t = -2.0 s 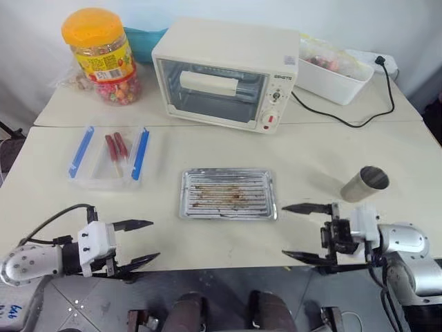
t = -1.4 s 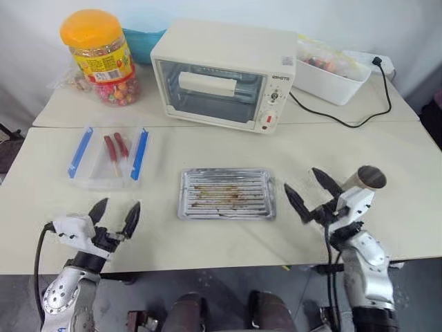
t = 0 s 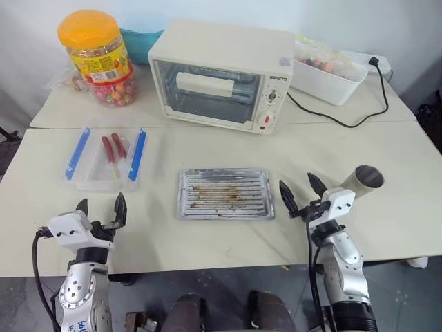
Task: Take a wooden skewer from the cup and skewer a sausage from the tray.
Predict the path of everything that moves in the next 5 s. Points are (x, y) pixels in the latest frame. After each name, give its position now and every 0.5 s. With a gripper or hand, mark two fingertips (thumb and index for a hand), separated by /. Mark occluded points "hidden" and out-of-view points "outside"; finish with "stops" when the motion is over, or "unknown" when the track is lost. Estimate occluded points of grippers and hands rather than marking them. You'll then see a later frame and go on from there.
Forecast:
red sausage: (108, 149) (106, 151) (110, 149) (116, 147) (116, 147) (116, 147) hidden hidden (104, 167) hidden hidden
red sausage: (119, 145) (116, 147) (121, 145) (126, 144) (126, 144) (126, 144) hidden hidden (110, 165) hidden hidden
wooden skewer: (123, 156) (120, 158) (125, 156) (131, 155) (131, 155) (131, 155) hidden (119, 165) hidden hidden hidden
white paper towel: hidden hidden hidden hidden hidden (425, 129) (404, 116) (396, 112) (407, 104) (407, 107) (402, 97)
white tub with bagged food: (325, 72) (321, 71) (327, 72) (334, 75) stops
teal fabric bag: (144, 46) (140, 46) (146, 46) (153, 46) stops
right gripper: (307, 172)/(280, 180) (301, 172)/(274, 181) (300, 173)/(273, 182) (298, 174)/(272, 183) (298, 176)/(271, 186) (296, 178)/(269, 190) stops
hand on the left: outside outside outside outside outside (394, 101)/(382, 109) (110, 151)/(104, 154) (105, 163)/(95, 170) (95, 163)/(84, 163) (105, 166)/(97, 173) (139, 134)/(133, 137)
hand on the right: outside outside outside outside outside outside (408, 100)/(401, 93) (397, 105)/(387, 99) (399, 98)/(389, 94) (397, 97)/(389, 93) (401, 81)/(397, 79)

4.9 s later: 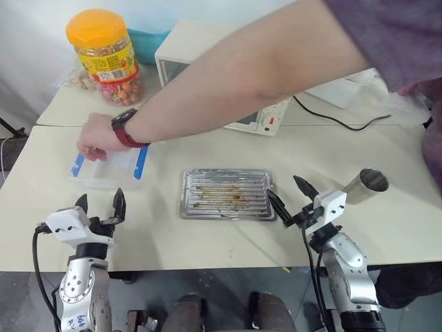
red sausage: hidden (316, 59) hidden hidden hidden hidden hidden hidden (244, 212) stops
red sausage: hidden (317, 52) hidden hidden hidden hidden hidden hidden (241, 208) (242, 205) (242, 204)
red sausage: hidden (318, 46) hidden hidden hidden hidden hidden hidden (227, 190) hidden (223, 199)
white paper towel: (406, 108) (385, 55) hidden hidden hidden (405, 55) (323, 120) (256, 178) (221, 195) (214, 195) (230, 165)
left gripper: (86, 194)/(119, 187) (84, 194)/(116, 187) (102, 194)/(132, 191) (114, 195)/(145, 195) (118, 194)/(150, 195) (112, 191)/(145, 192) (104, 196)/(138, 195) (99, 201)/(134, 199) (99, 200)/(134, 197) (94, 195)/(128, 190) (91, 196)/(124, 190)
right gripper: (294, 176)/(268, 189) (300, 181)/(274, 194) (307, 199)/(280, 212) (310, 200)/(283, 214) (312, 199)/(285, 212) (313, 197)/(286, 210) (315, 194)/(287, 207) (320, 192)/(291, 204) (318, 184)/(288, 196) (314, 179)/(283, 190) (311, 182)/(281, 194)
hand on the left: (87, 149)/(80, 151) (349, 71)/(345, 80) outside outside outside outside outside outside outside outside outside
hand on the right: (401, 93)/(395, 89) (401, 30)/(406, 39) outside outside outside (400, 62)/(391, 75) (317, 124)/(313, 117) (249, 181)/(241, 166) (211, 193)/(207, 180) (198, 197)/(191, 182) (229, 149)/(214, 151)

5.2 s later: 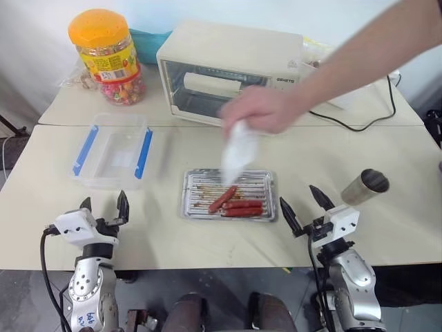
wooden skewer: hidden (388, 155) (369, 180) stops
wooden skewer: hidden (389, 156) (376, 181) (380, 184) stops
wooden skewer: hidden (386, 156) (363, 180) stops
white paper towel: (239, 151) (434, 138) (439, 137) hidden hidden hidden hidden hidden hidden hidden hidden
hand on the left: outside (381, 161)/(374, 156) (378, 169)/(356, 171) outside outside outside outside outside outside outside (413, 70)/(403, 75)
hand on the right: (246, 124)/(227, 136) (432, 130)/(423, 133) (435, 129)/(433, 133) outside outside outside outside outside outside outside outside

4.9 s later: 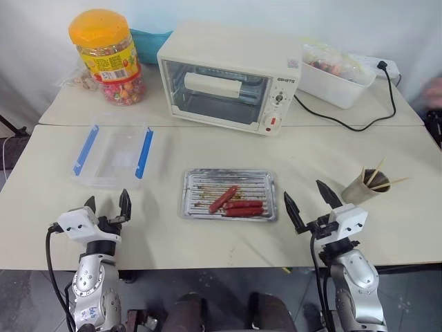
white tub with bagged food: (334, 75) (338, 75) (345, 75) hidden hidden hidden hidden hidden hidden hidden hidden
clear blue-clip box with cardboard: hidden hidden (387, 45) (325, 80) stops
left gripper: (93, 196)/(125, 189) (93, 196)/(125, 189) (93, 197)/(124, 190) (92, 200)/(123, 192) (103, 198)/(136, 194) (131, 207)/(159, 225) (136, 211)/(156, 237) (148, 206)/(164, 233) (144, 201)/(162, 228) (150, 201)/(168, 227) (147, 201)/(166, 224)
right gripper: (316, 180)/(285, 192) (316, 180)/(285, 192) (316, 180)/(284, 192) (316, 181)/(284, 192) (307, 181)/(278, 198) (297, 181)/(274, 204) (288, 202)/(275, 232) (289, 212)/(279, 244) (291, 210)/(280, 242) (294, 217)/(282, 250) (298, 210)/(283, 241)
hand on the left: (434, 83)/(425, 91) (366, 50)/(352, 49) (375, 59)/(360, 59) (423, 55)/(407, 60) outside outside outside outside outside outside outside

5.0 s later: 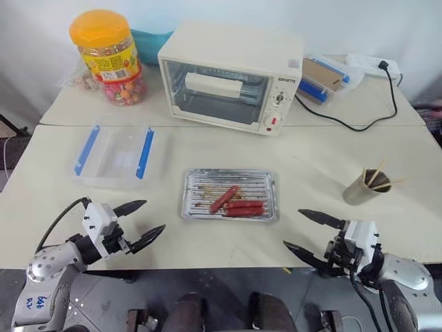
teal fabric bag: (153, 46) (153, 46) (153, 46) (153, 46) (216, 38) (295, 27) (378, 24) (398, 65) (417, 105) (410, 83) (412, 95)
badminton racket: hidden hidden hidden hidden hidden hidden (190, 10) (226, 11) (263, 13) (238, 14) (183, 22)
left gripper: (147, 201)/(166, 224) (148, 200)/(168, 223) (148, 205)/(168, 229) (148, 204)/(168, 228) (146, 207)/(168, 229) (144, 209)/(167, 229) (142, 211)/(166, 230) (142, 210)/(167, 228) (142, 208)/(168, 226) (136, 209)/(163, 225) (109, 205)/(141, 211)
right gripper: (298, 210)/(283, 241) (298, 207)/(284, 238) (296, 207)/(283, 238) (294, 204)/(280, 234) (289, 205)/(275, 235) (283, 204)/(269, 233) (280, 204)/(264, 232) (278, 204)/(262, 233) (276, 205)/(260, 233) (278, 199)/(260, 224) (298, 185)/(274, 202)
hand on the left: outside outside (330, 19)/(309, 24) (158, 30)/(150, 35) outside outside outside outside outside outside outside

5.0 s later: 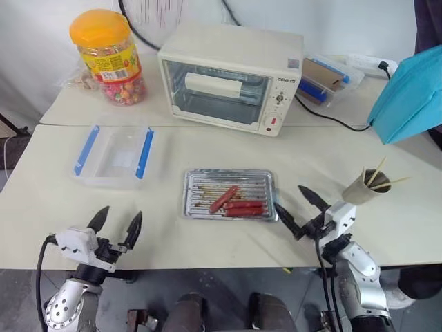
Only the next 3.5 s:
teal fabric bag: (412, 95) (401, 71) (411, 79) hidden hidden (439, 137) hidden hidden
badminton racket: (183, 22) (178, 24) (144, 26) (137, 26) (137, 26) (137, 26) (137, 26) (132, 27)
left gripper: (109, 205)/(141, 211) (104, 205)/(137, 205) (108, 201)/(141, 201) (117, 199)/(149, 202) (125, 200)/(156, 205) (125, 204)/(156, 209) (132, 203)/(160, 215) (130, 218)/(154, 238)
right gripper: (298, 185)/(274, 202) (300, 189)/(276, 204) (295, 188)/(270, 205) (294, 190)/(270, 208) (294, 192)/(270, 211) (294, 195)/(271, 214) (292, 196)/(270, 218) (295, 184)/(275, 207)

